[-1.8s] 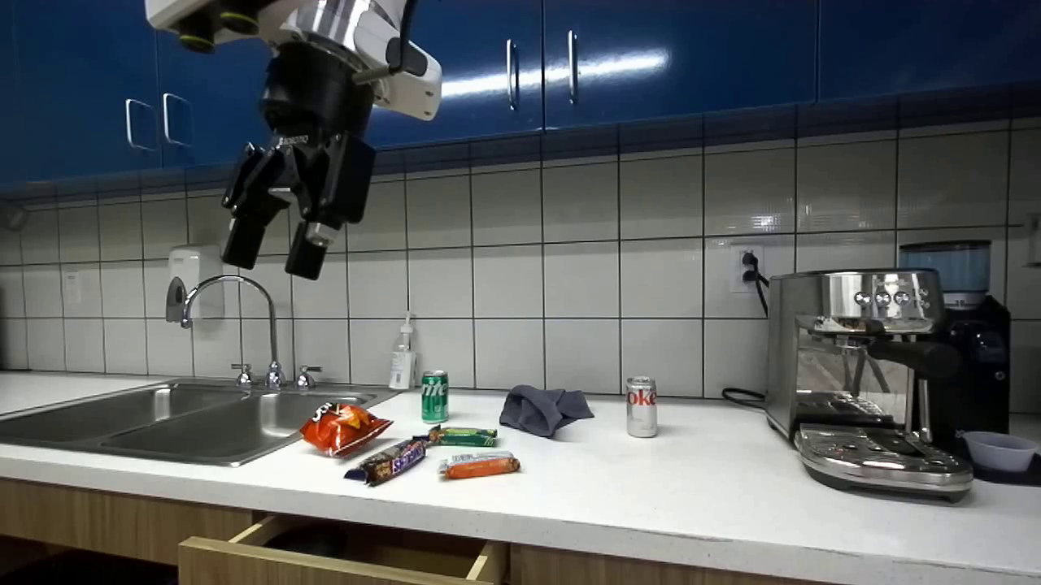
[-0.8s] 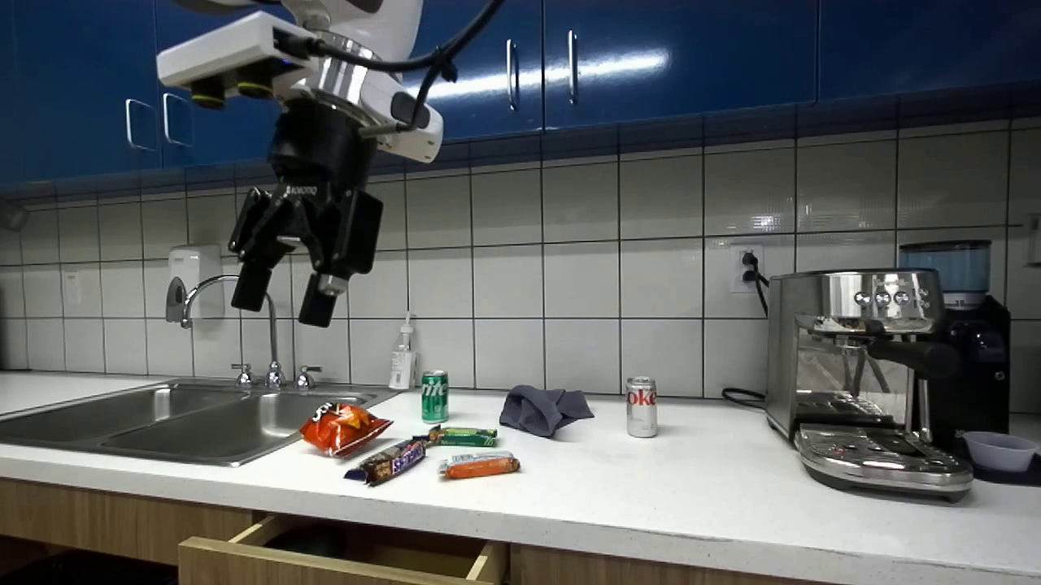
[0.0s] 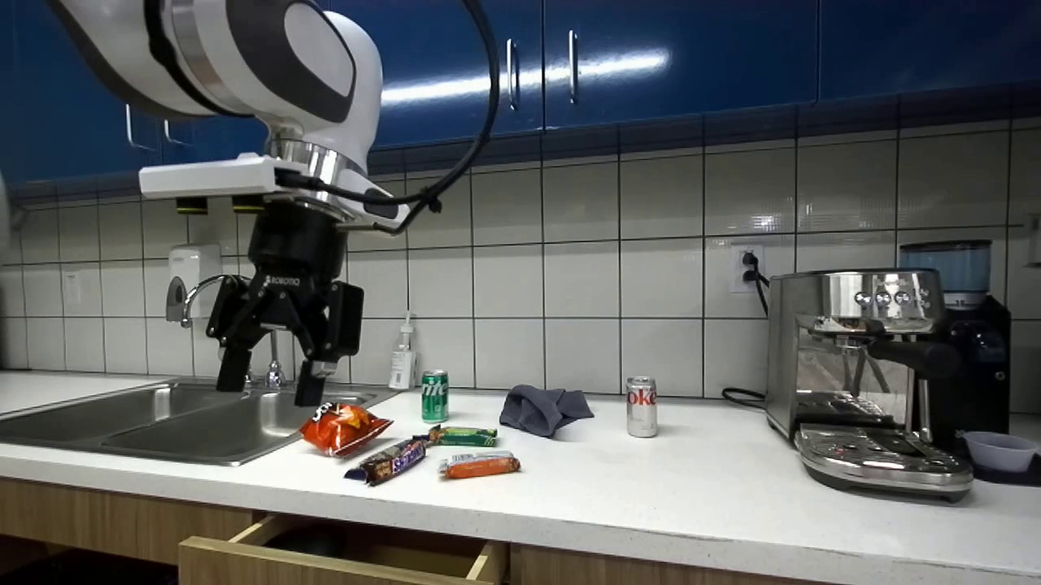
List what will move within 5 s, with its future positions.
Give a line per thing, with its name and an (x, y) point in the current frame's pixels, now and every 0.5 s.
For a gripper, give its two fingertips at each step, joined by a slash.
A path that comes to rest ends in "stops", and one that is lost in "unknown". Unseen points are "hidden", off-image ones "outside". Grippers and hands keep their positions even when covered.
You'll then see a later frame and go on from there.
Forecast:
gripper: (310, 407)/(233, 394) (313, 446)/(234, 438) (323, 492)/(246, 485) (333, 514)/(260, 508) (347, 524)/(281, 517) (356, 533)/(295, 525) (362, 544)/(303, 536) (369, 552)/(312, 545) (371, 565)/(314, 557) (368, 570)/(312, 559) outside/(295, 573)

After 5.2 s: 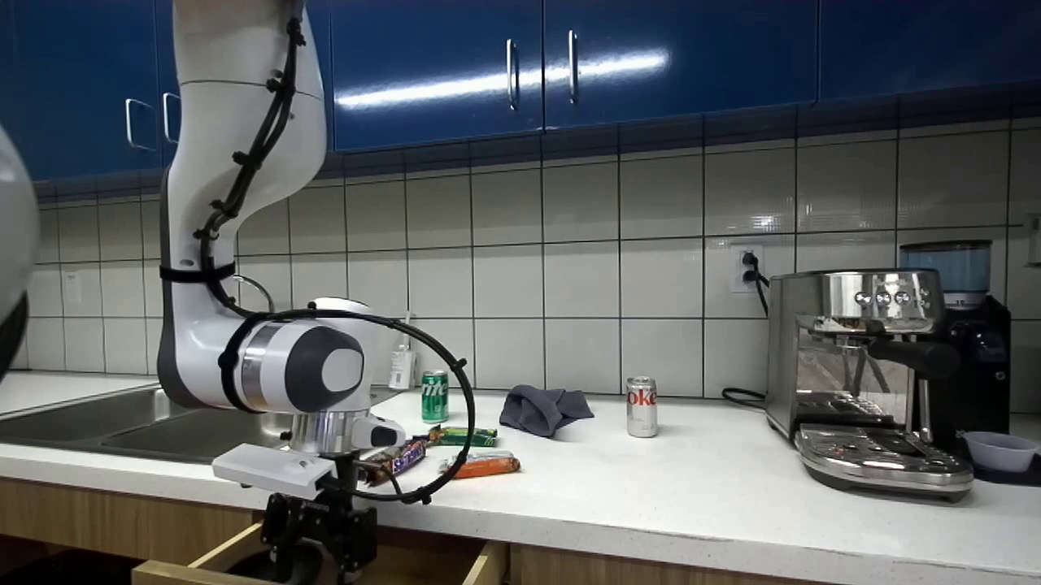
gripper: outside/(284, 583) outside outside outside outside (306, 549)/(249, 529) (330, 493)/(280, 476) (353, 453)/(307, 439) (368, 442)/(324, 431) (371, 442)/(328, 430) (399, 447)/(357, 435)

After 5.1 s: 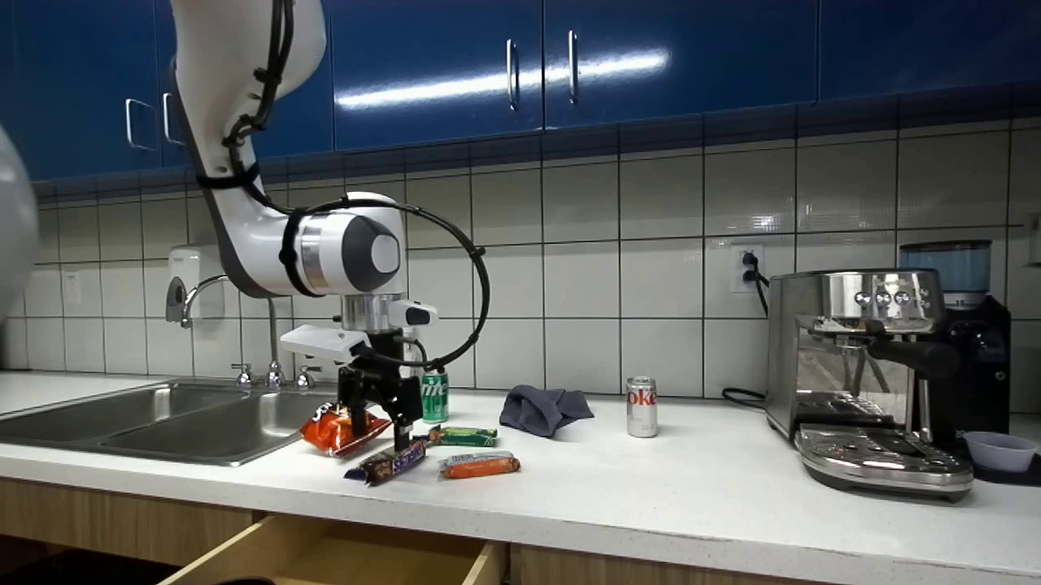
brown Snickers bar: (395, 463) (395, 463) (395, 463) (395, 463) (400, 463) (401, 464) (402, 465) (399, 463) (397, 461) (388, 467) (367, 489)
gripper: (402, 448)/(360, 437) (414, 450)/(373, 440) (422, 451)/(381, 443) (434, 459)/(394, 451) (447, 468)/(407, 461) (444, 469)/(412, 463) (432, 465)/(418, 463) (435, 465)/(422, 462) (436, 457)/(422, 454) (429, 466)/(417, 462) (411, 490)/(400, 484)

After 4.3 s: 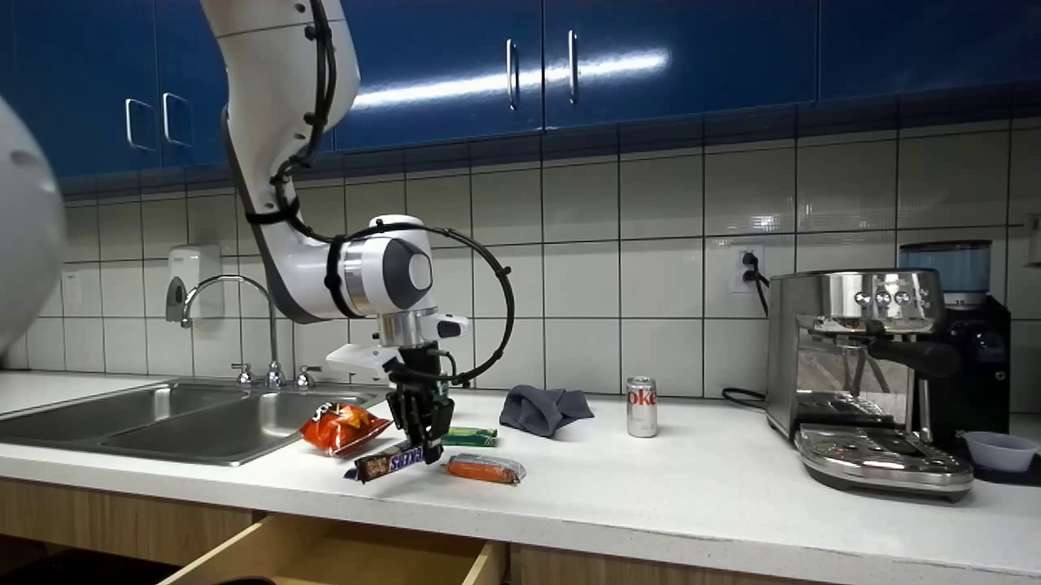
brown Snickers bar: (395, 460) (374, 481) (357, 503) (357, 526) (377, 549) (398, 572) stops
gripper: (432, 461)/(420, 458) (417, 481)/(406, 475) (401, 507)/(393, 500) (392, 534)/(386, 525) (386, 557)/(382, 546) (390, 541)/(381, 515) (387, 497)/(375, 471) (397, 475)/(384, 450) (432, 452)/(421, 428) (446, 455)/(440, 431) (461, 467)/(459, 442)

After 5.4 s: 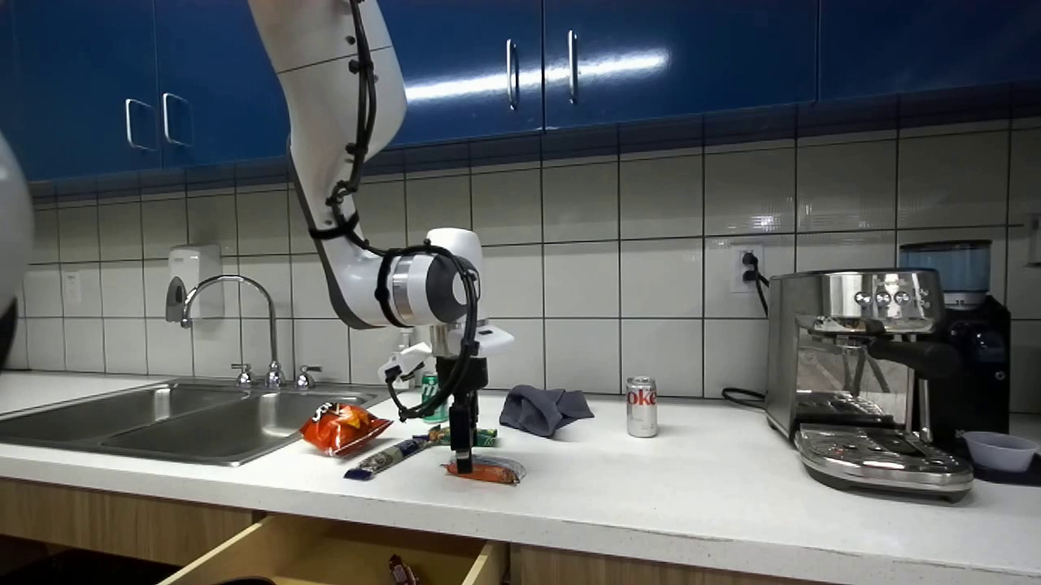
orange snack bar: (485, 470) (484, 470) (484, 470) (481, 468) (470, 465) (450, 475) (424, 498) (393, 526) (371, 546) hidden hidden
gripper: (468, 473)/(470, 448) (472, 477)/(478, 453) (474, 479)/(479, 465) (474, 479)/(479, 467) (461, 469)/(465, 458) (440, 484)/(444, 472) (414, 509)/(419, 496) (380, 539)/(386, 525) (354, 565)/(362, 550) (350, 575)/(359, 553) (351, 570)/(363, 535)

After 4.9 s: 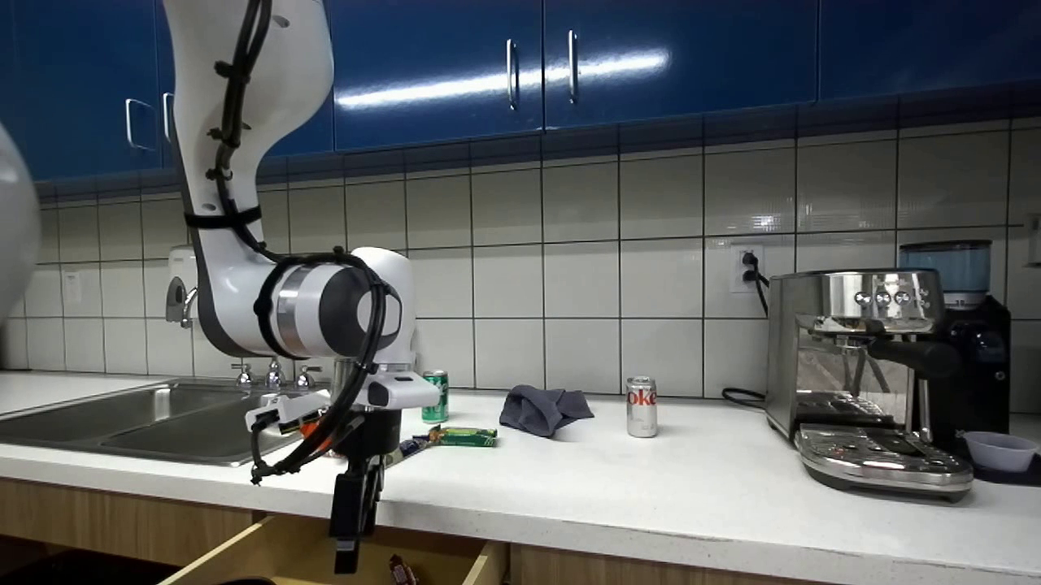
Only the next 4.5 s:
gripper: (350, 571)/(363, 536) (359, 544)/(365, 511) (368, 502)/(358, 475) (389, 468)/(363, 452) (390, 455)/(360, 443) (393, 457)/(363, 446) (401, 454)/(372, 444) (412, 454)/(383, 444) (413, 461)/(394, 454) (410, 458)/(401, 455)

